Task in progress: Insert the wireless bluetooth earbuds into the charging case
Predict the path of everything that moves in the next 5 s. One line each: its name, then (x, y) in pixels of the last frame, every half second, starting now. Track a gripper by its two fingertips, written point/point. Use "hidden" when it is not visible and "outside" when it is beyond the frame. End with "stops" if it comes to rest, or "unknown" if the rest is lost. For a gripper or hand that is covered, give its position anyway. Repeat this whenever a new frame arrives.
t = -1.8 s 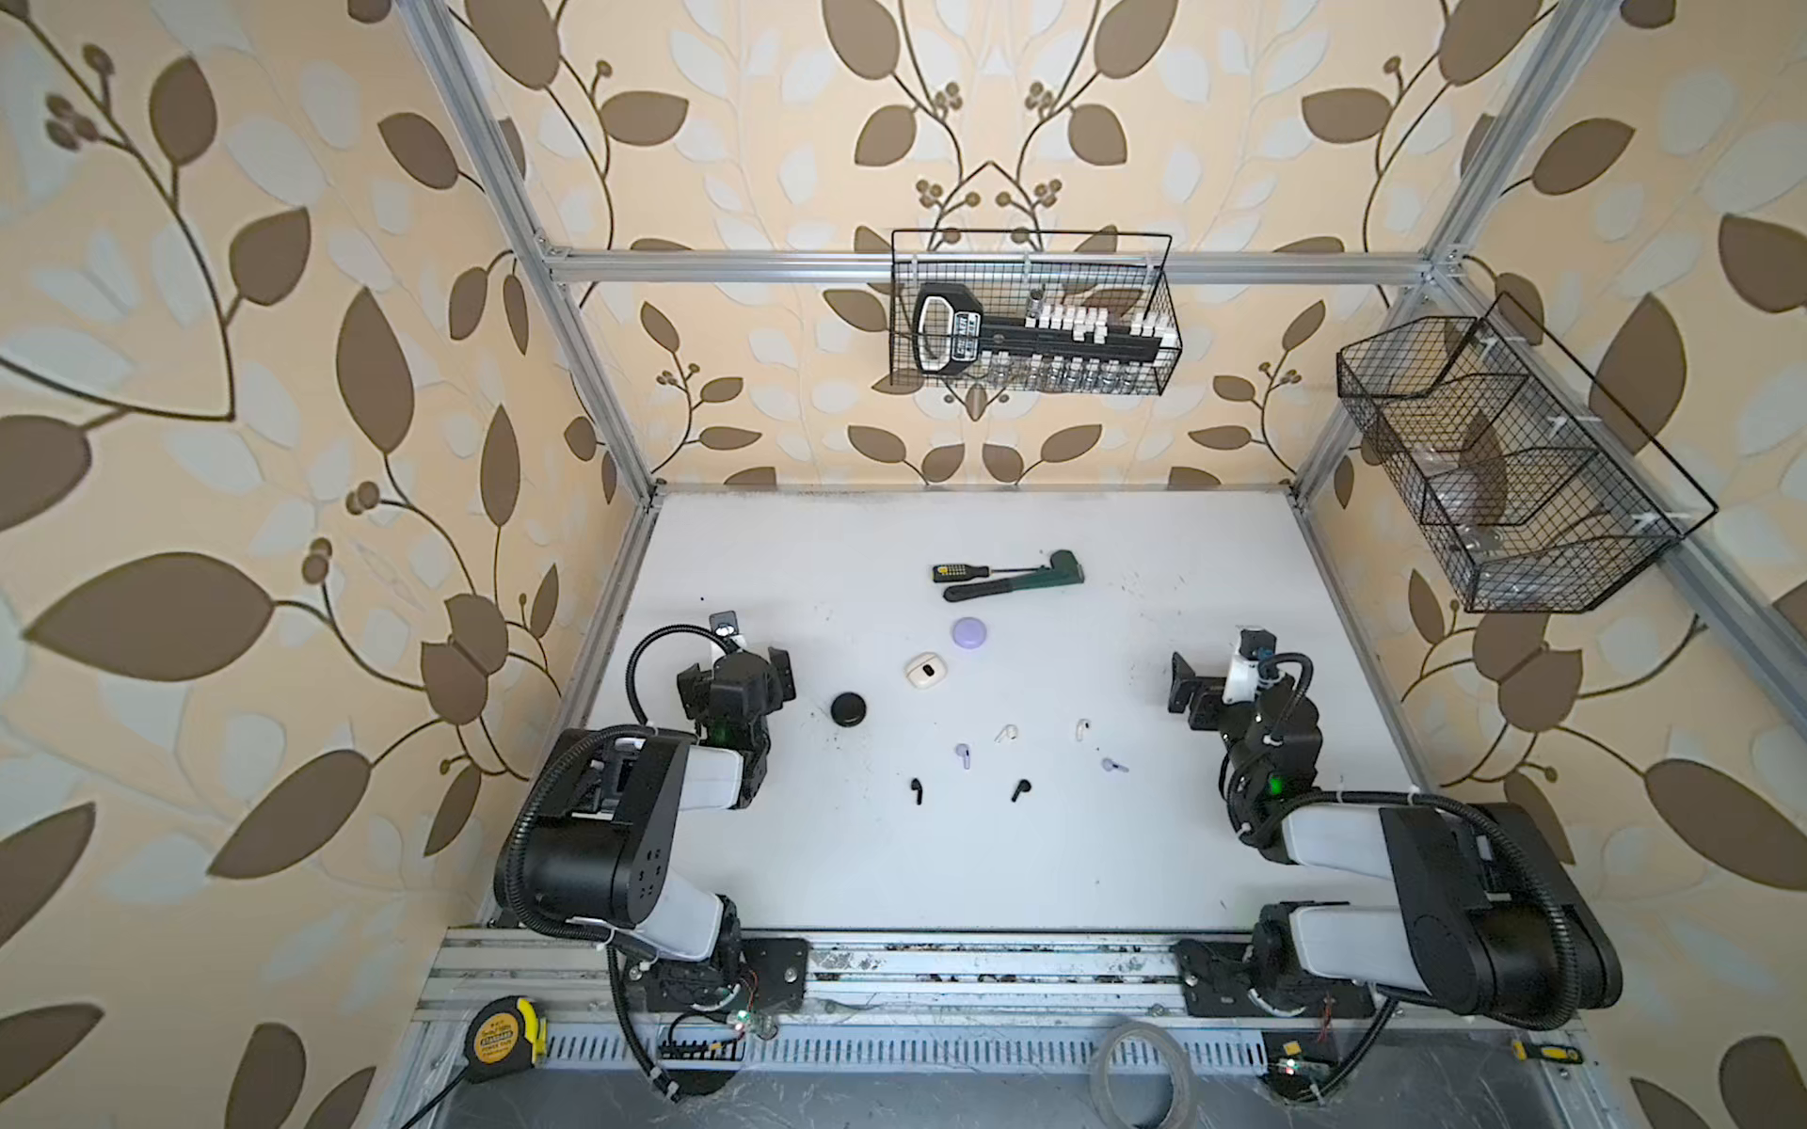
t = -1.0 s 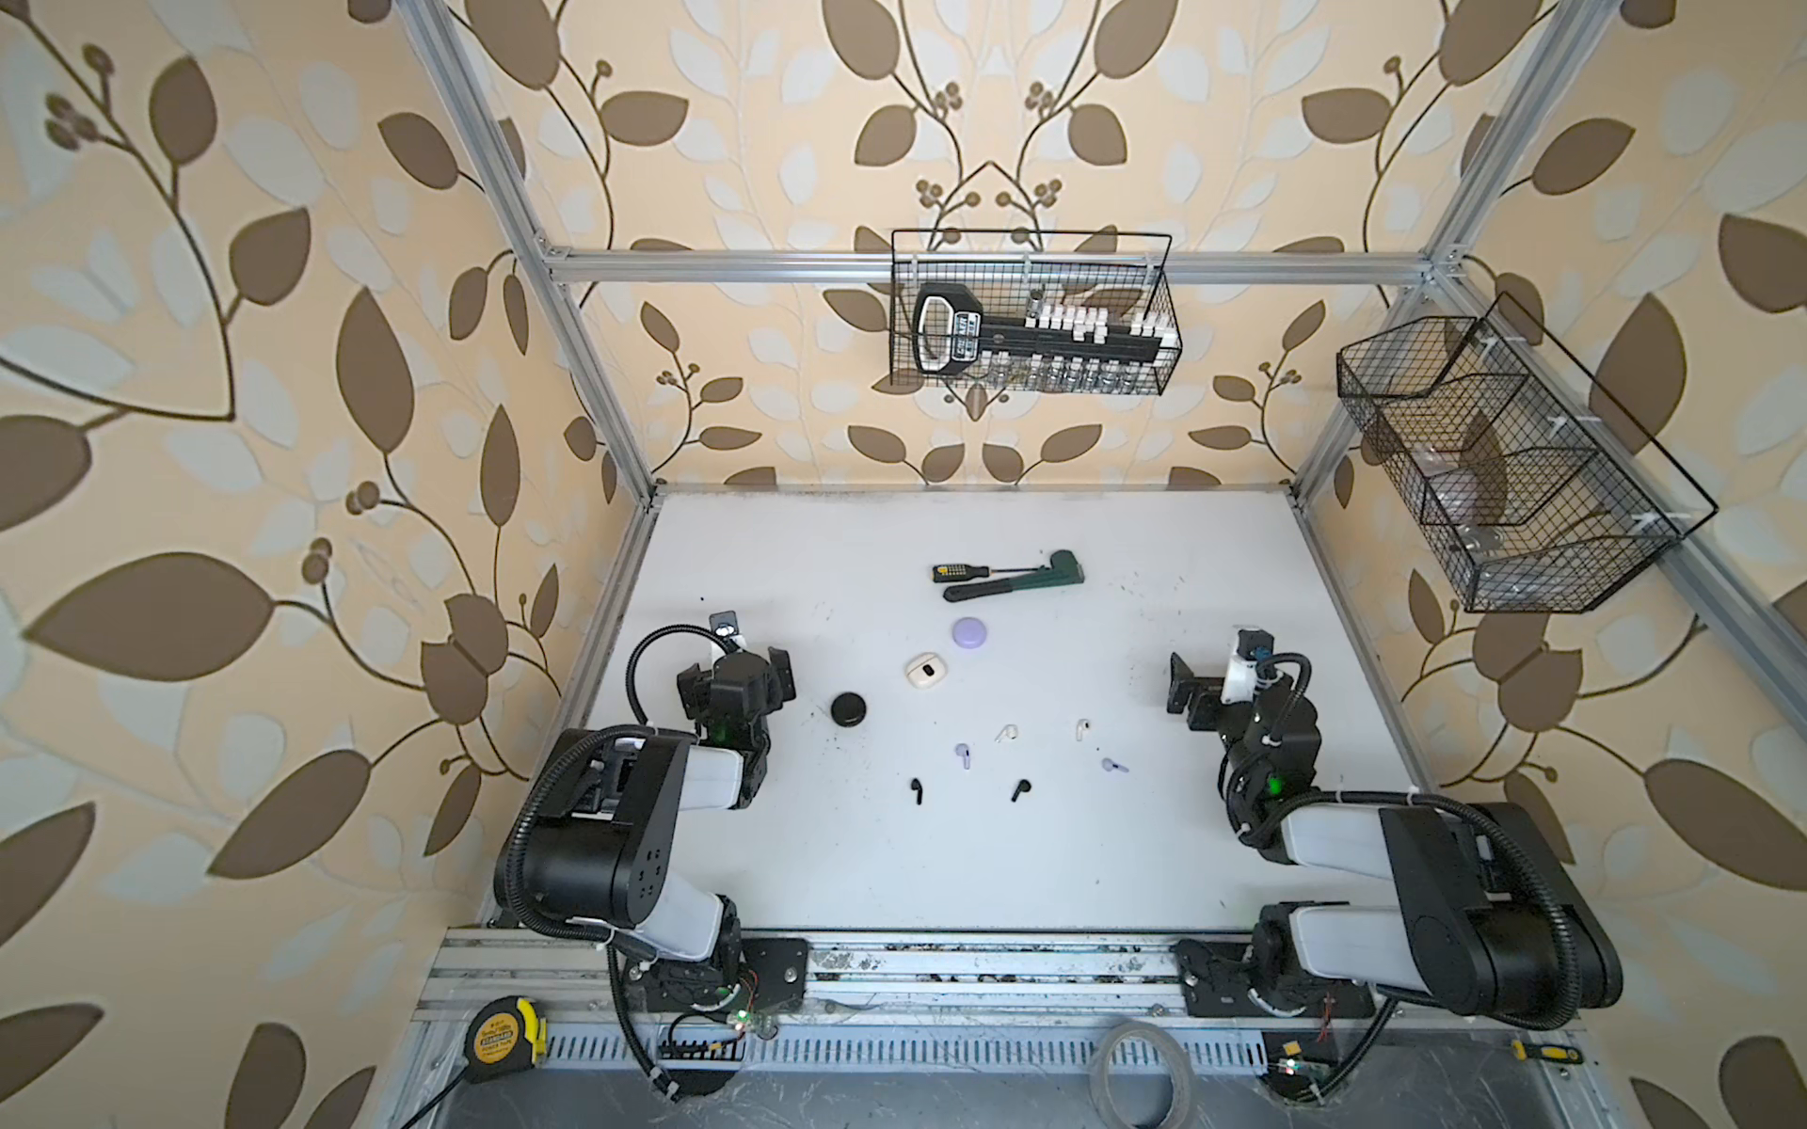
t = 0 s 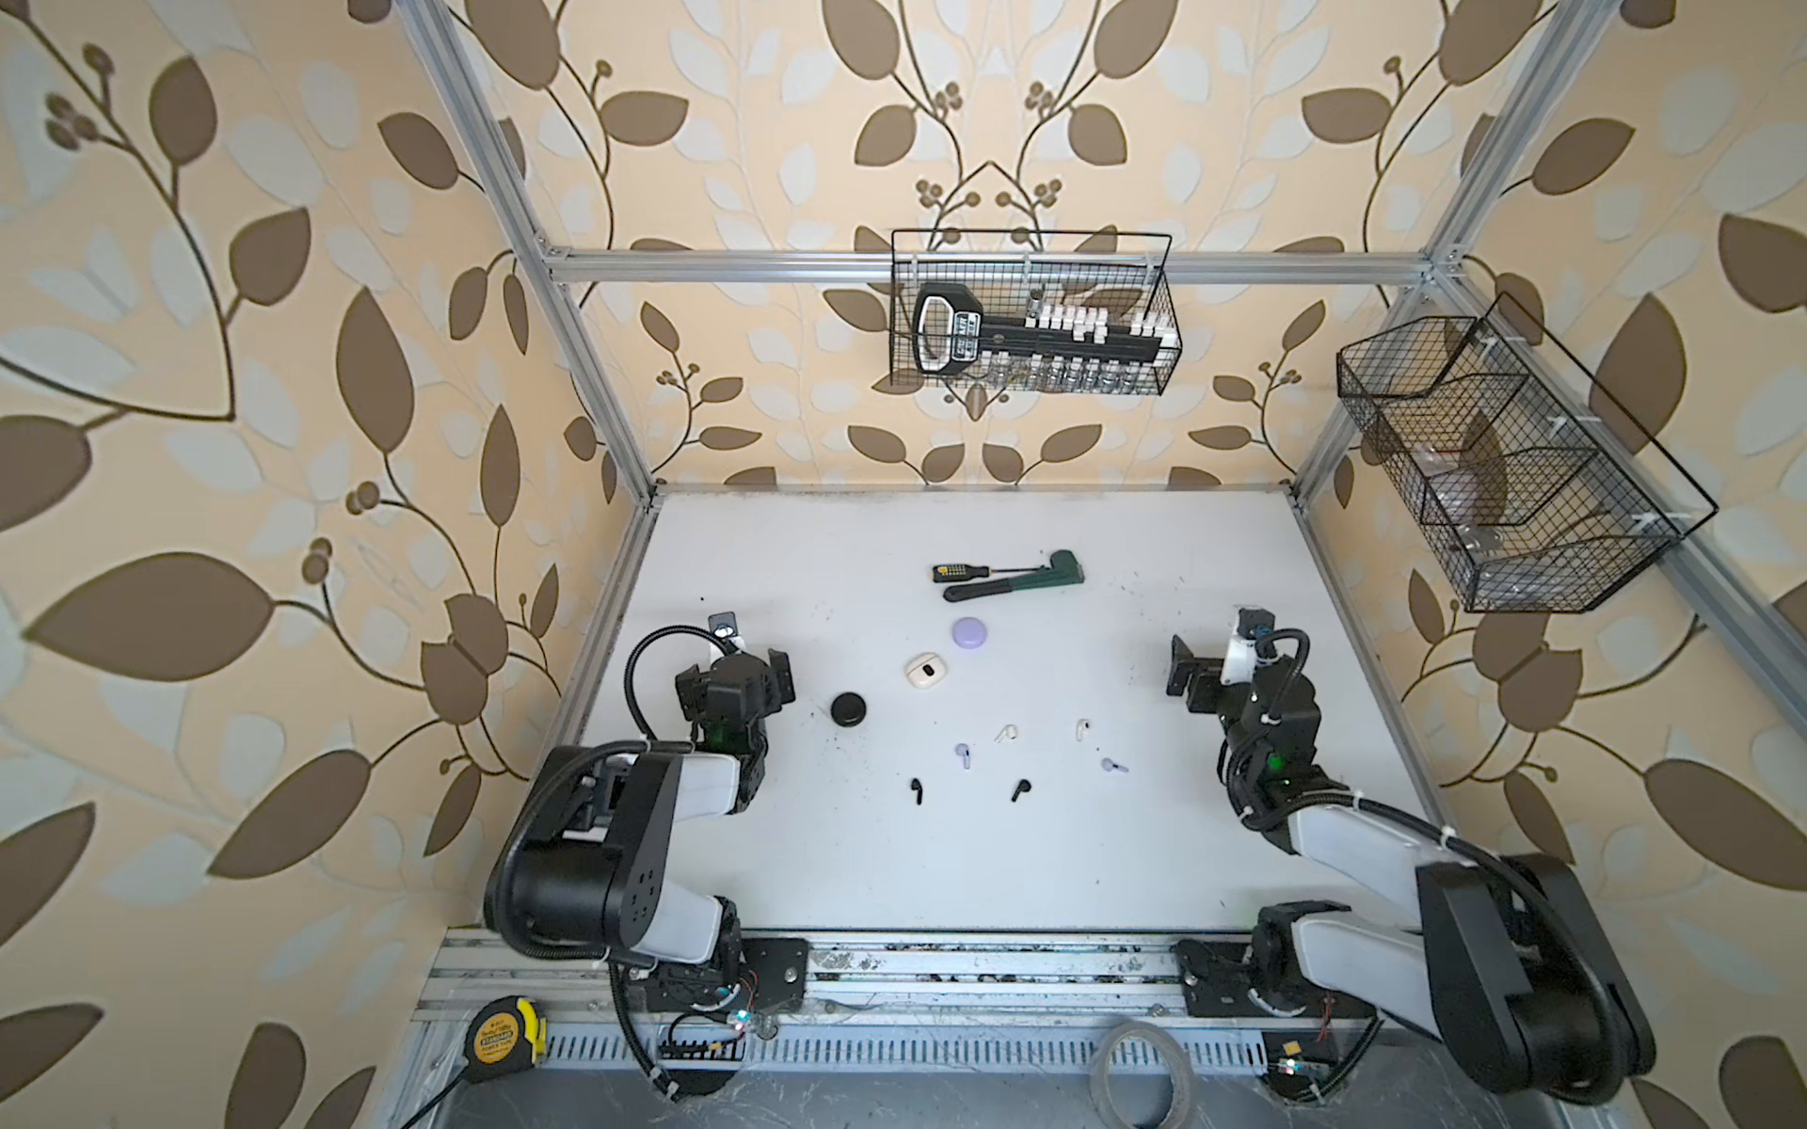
robot's left gripper: (699, 667)/(769, 654) (678, 610)/(750, 572) (685, 651)/(752, 599) (709, 659)/(775, 606) (723, 666)/(784, 614) (734, 718)/(795, 676) stops
robot's right gripper: (1177, 641)/(1249, 643) (1183, 629)/(1238, 655) (1026, 680)/(1078, 681) (950, 709)/(1000, 696) (943, 700)/(996, 688) (905, 663)/(954, 654) (906, 665)/(951, 656) (920, 667)/(962, 657) (923, 650)/(965, 643) (924, 639)/(963, 632) (937, 668)/(975, 660)

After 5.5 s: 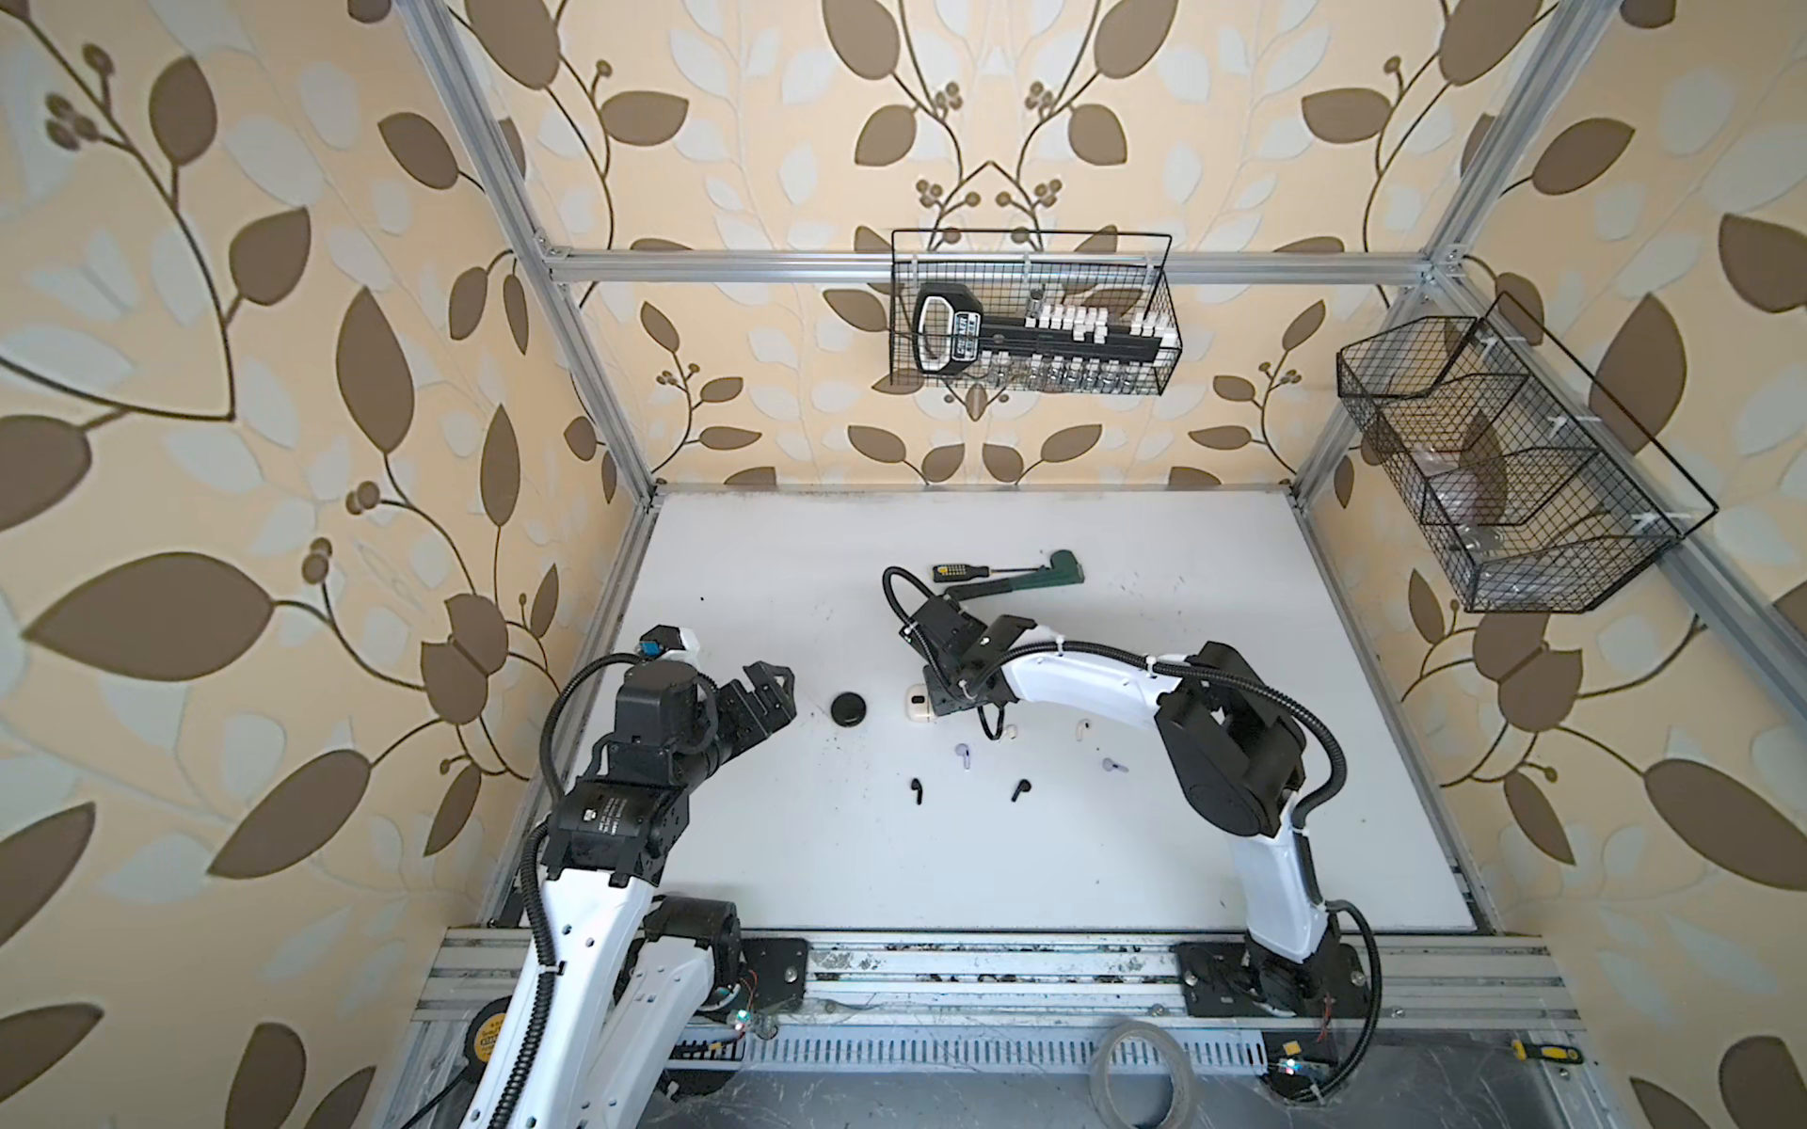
cream charging case: (923, 703) (923, 703) hidden hidden hidden hidden hidden (936, 627) (958, 627) (963, 644) (958, 660)
robot's left gripper: (726, 712)/(790, 675) (726, 713)/(789, 676) (726, 716)/(788, 679) (726, 716)/(788, 679) (726, 716)/(789, 679) (726, 717)/(789, 679) (726, 707)/(788, 666) (741, 622)/(799, 595) (814, 642)/(849, 629) (903, 651)/(936, 664) (928, 658)/(950, 675)
robot's right gripper: (943, 690)/(981, 680) (911, 679)/(961, 666) (902, 707)/(950, 692) (905, 720)/(946, 707) (903, 714)/(941, 704) (908, 709)/(934, 700) (938, 648)/(963, 636) (929, 641)/(950, 615) (957, 639)/(977, 610) (961, 656)/(980, 626) (950, 678)/(966, 646)

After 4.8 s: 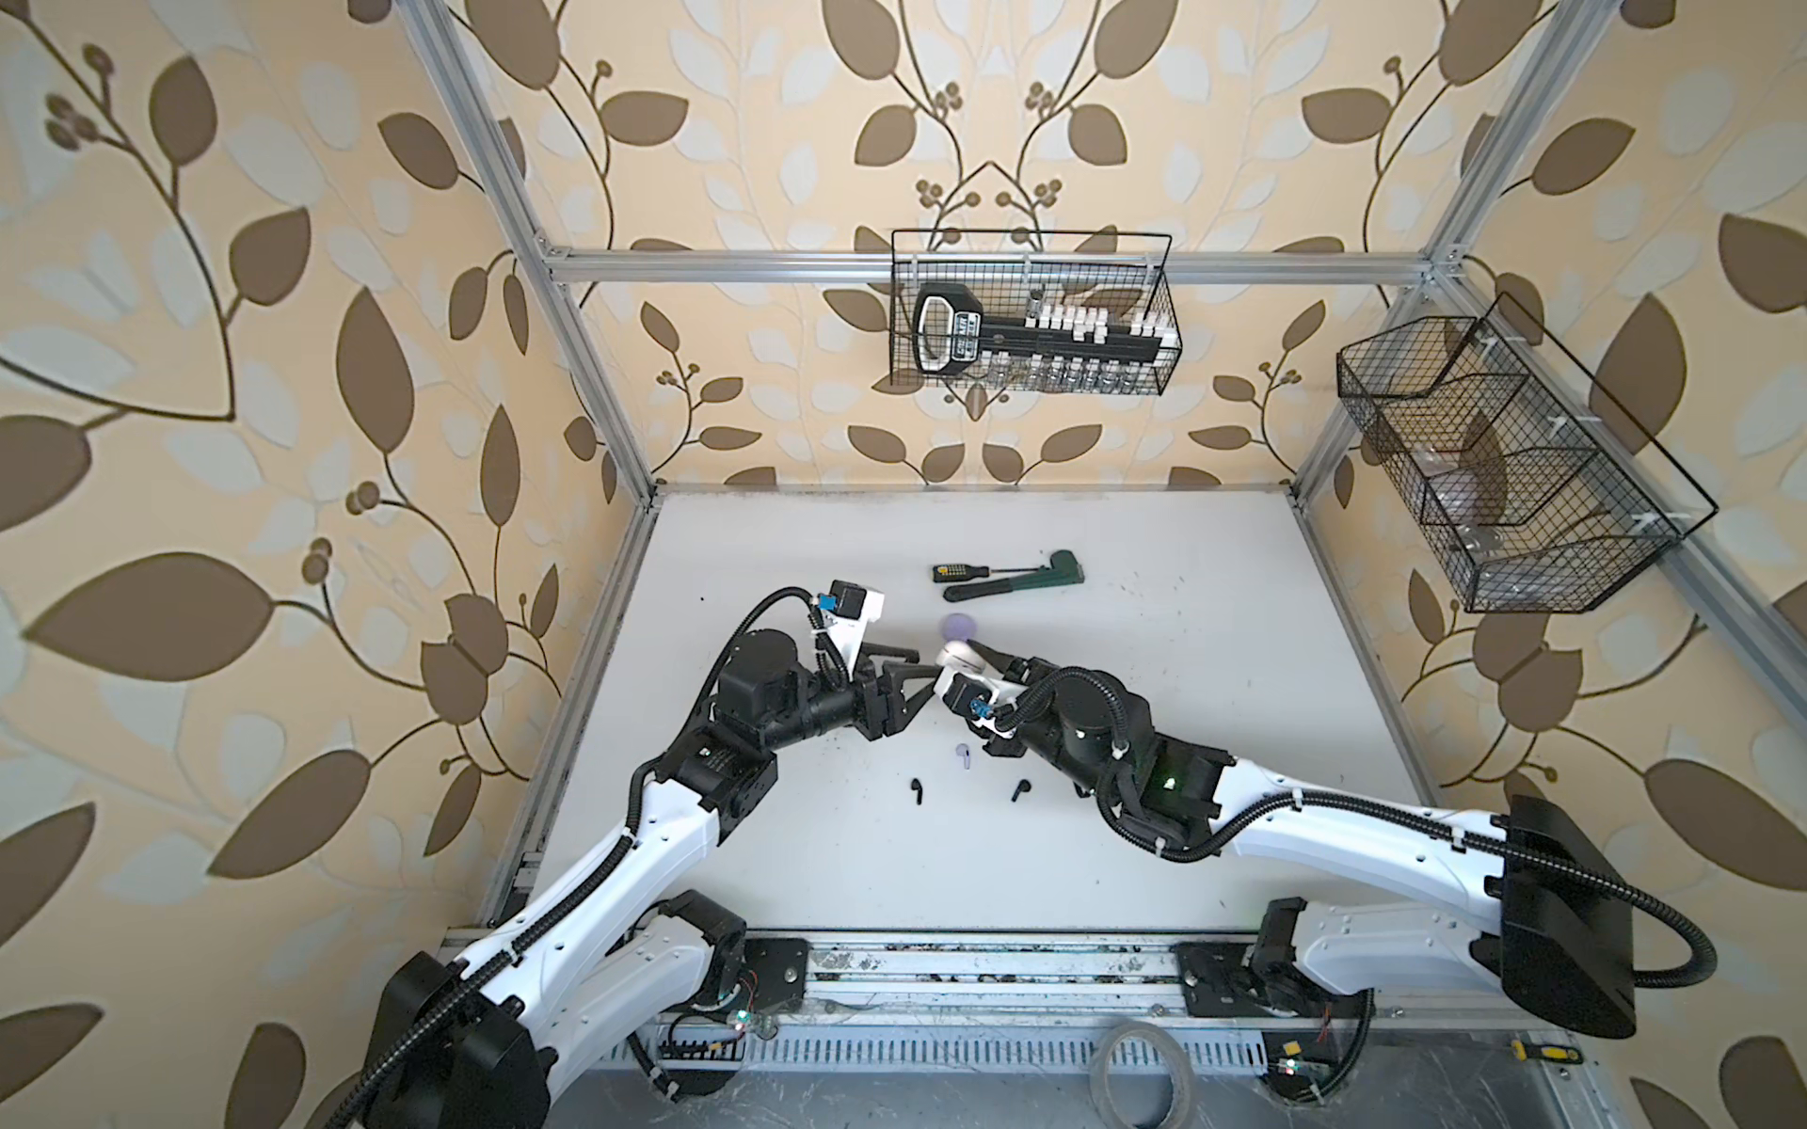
cream charging case: (960, 660) (955, 660) (954, 658) (954, 658) (955, 661) (957, 663) (949, 683) (947, 715) (967, 746) (973, 768) (977, 787)
robot's left gripper: (918, 655)/(944, 673) (938, 662)/(954, 677) (945, 664)/(962, 679) (953, 667)/(964, 678) (956, 669)/(966, 680) (963, 674)/(970, 682) (964, 679)/(971, 689) (946, 704)/(953, 717) (975, 747)/(979, 763) (980, 766)/(982, 785) (985, 787)/(986, 806)
robot's right gripper: (951, 679)/(968, 648) (945, 683)/(961, 651) (943, 681)/(960, 649) (941, 684)/(957, 652) (943, 684)/(958, 652) (948, 686)/(962, 654) (958, 702)/(981, 653) (1026, 740)/(1065, 679) (1026, 748)/(1061, 697) (1009, 768)/(1039, 717) (996, 775)/(1023, 725)

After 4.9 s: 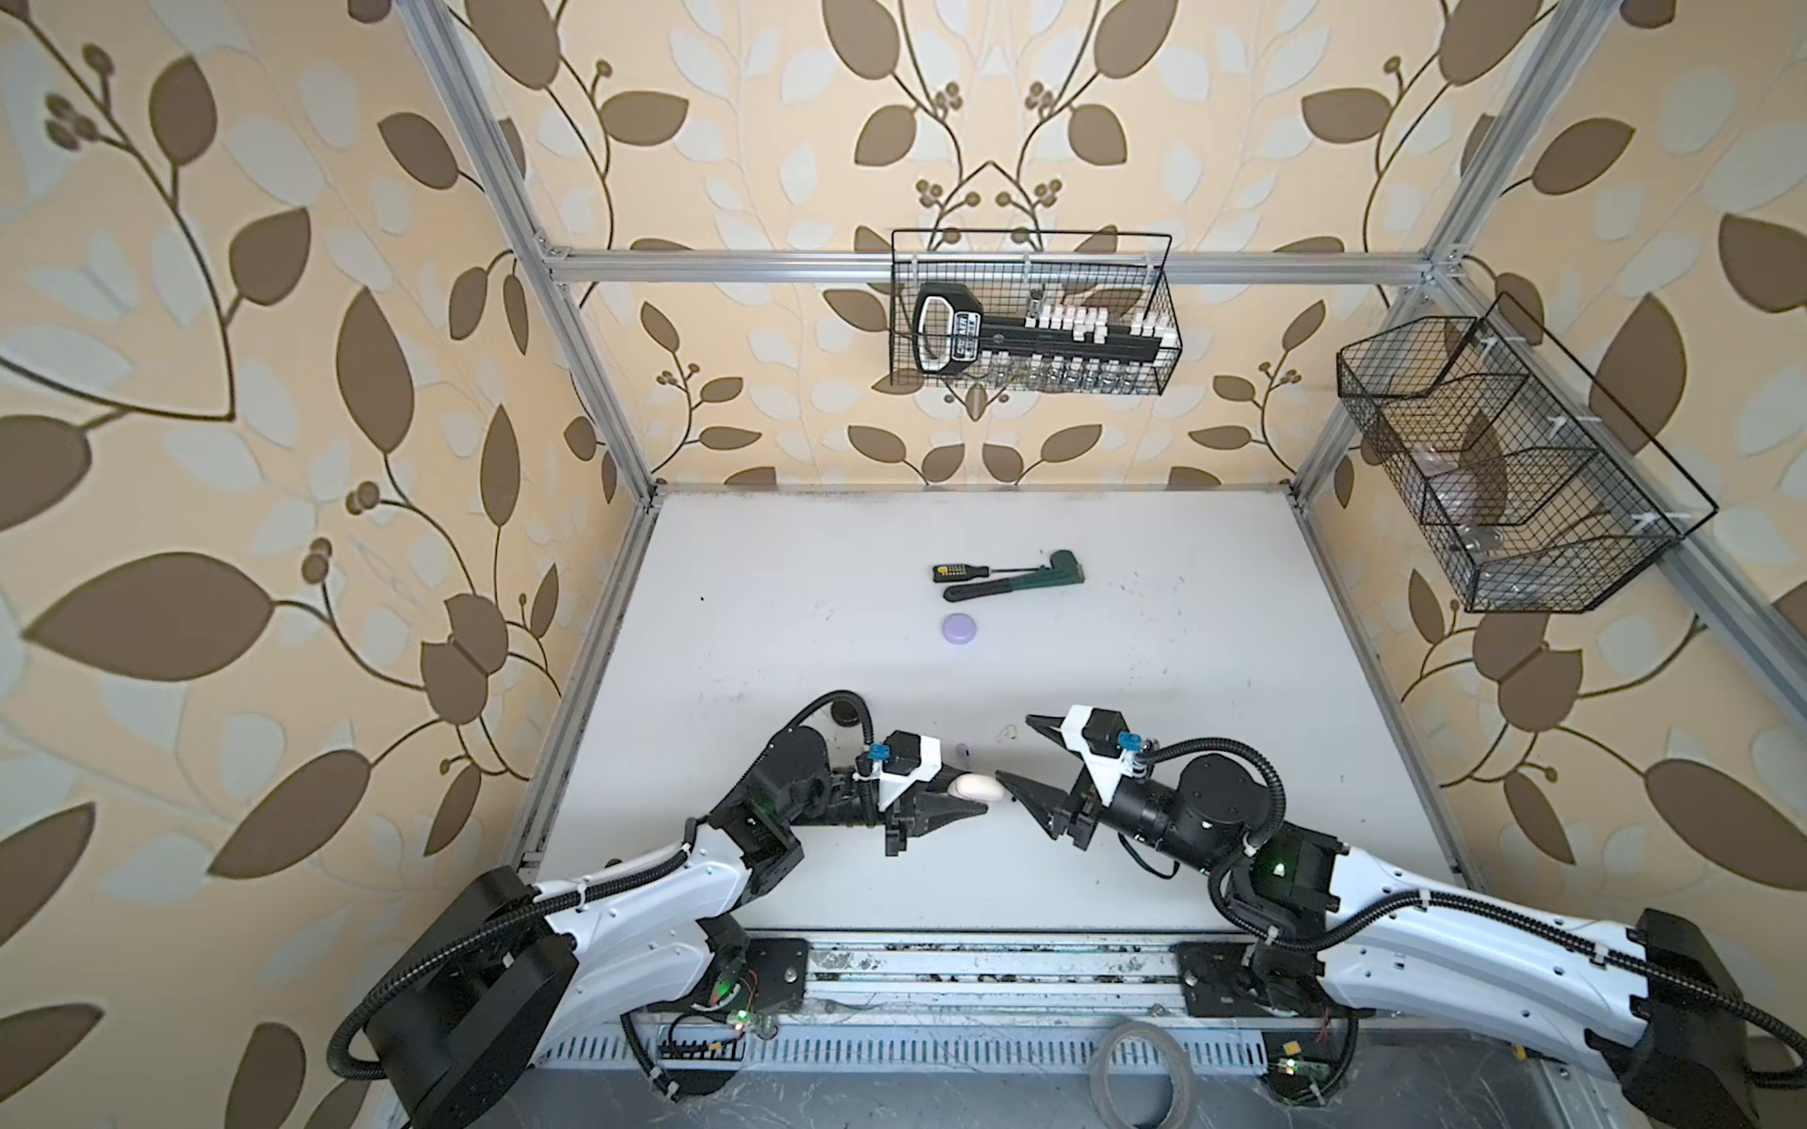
robot's right gripper: (998, 775)/(1025, 725) (982, 802)/(1002, 747) (977, 796)/(998, 747) (994, 758)/(1021, 718) (1034, 701)/(1061, 685) (1074, 709)/(1102, 708) (962, 829)/(986, 797) (975, 792)/(1003, 767) (980, 774)/(1008, 753) (979, 766)/(1007, 750) (982, 753)/(1020, 737)

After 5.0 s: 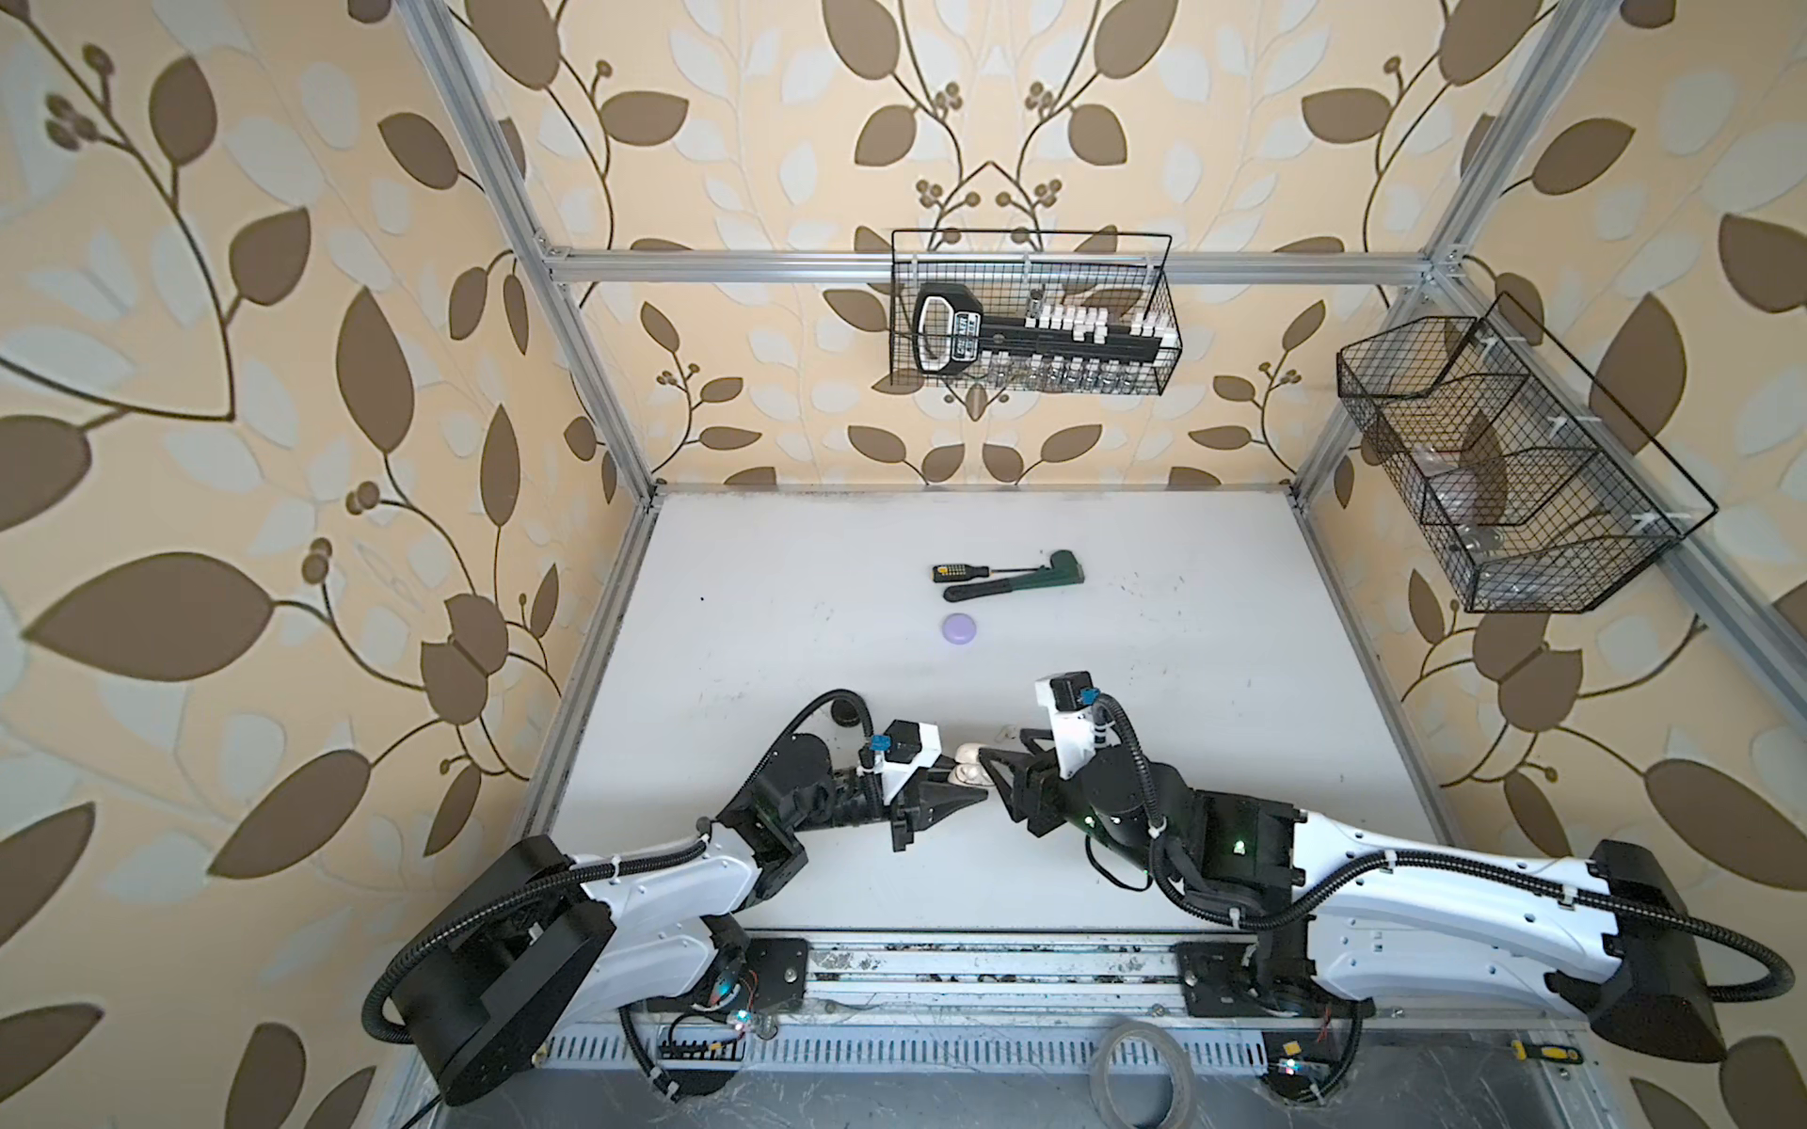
cream charging case: (977, 765) (975, 751) (958, 735) (941, 722) (934, 718) stops
robot's left gripper: (982, 774)/(985, 791) (980, 756)/(985, 772) (963, 742)/(970, 757) (946, 727)/(954, 741) (938, 721)/(947, 734) (938, 723)/(947, 736) (937, 725)/(946, 738) (937, 727)/(946, 740) (937, 726)/(946, 739) (937, 727)/(946, 740) (937, 715)/(947, 725)
robot's right gripper: (982, 754)/(1019, 738) (1049, 714)/(1096, 710) (1012, 752)/(1053, 750) (981, 722)/(1020, 720) (993, 731)/(1034, 727) (998, 730)/(1032, 728) (1004, 729)/(1025, 728) (1008, 731)/(1027, 730) stops

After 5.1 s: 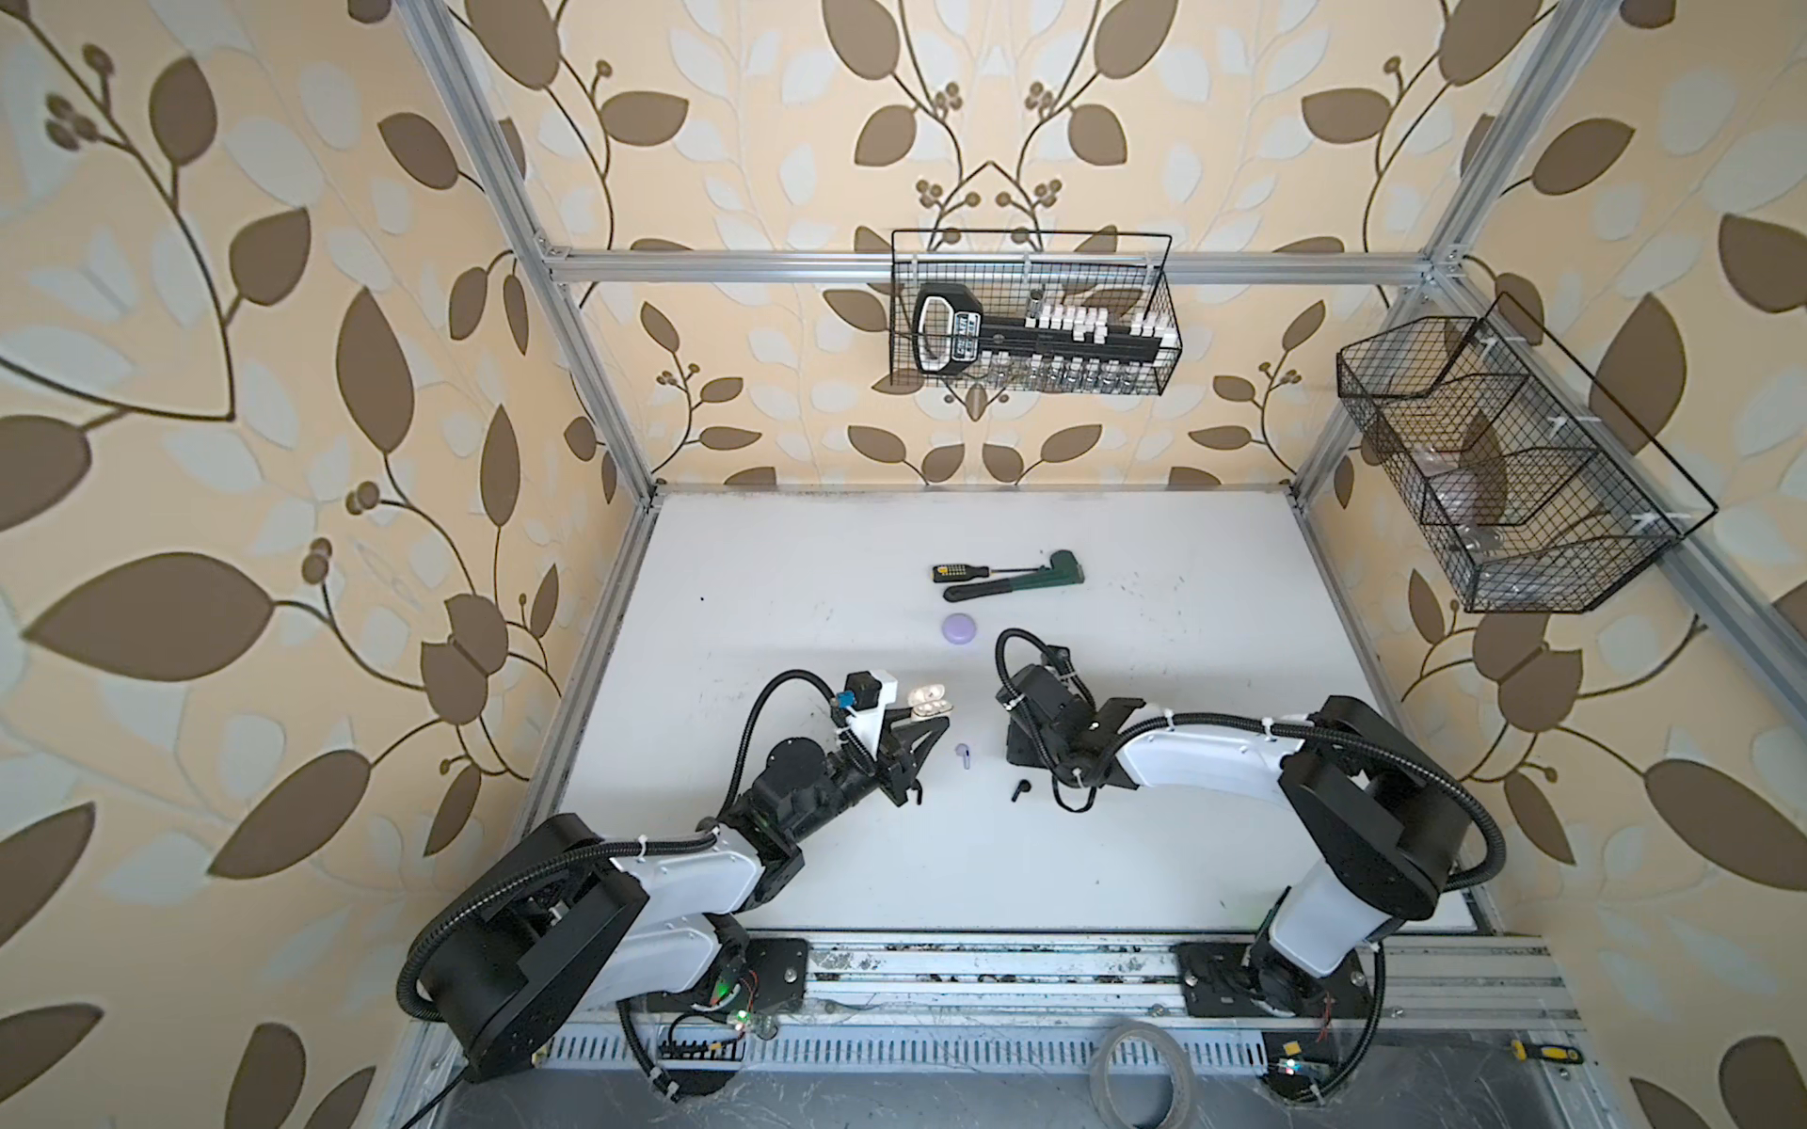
robot's left gripper: (934, 710)/(944, 719) (950, 714)/(959, 724) (966, 722)/(974, 732) stops
robot's right gripper: (1025, 735)/(1033, 736) (1034, 719)/(1041, 721) (1026, 697)/(1034, 699) (990, 686)/(996, 688) (960, 699)/(966, 699) (961, 696)/(968, 697) (956, 699)/(963, 700) (957, 703)/(964, 704) (956, 716)/(963, 717) (945, 725)/(970, 727) (962, 713)/(1000, 716)

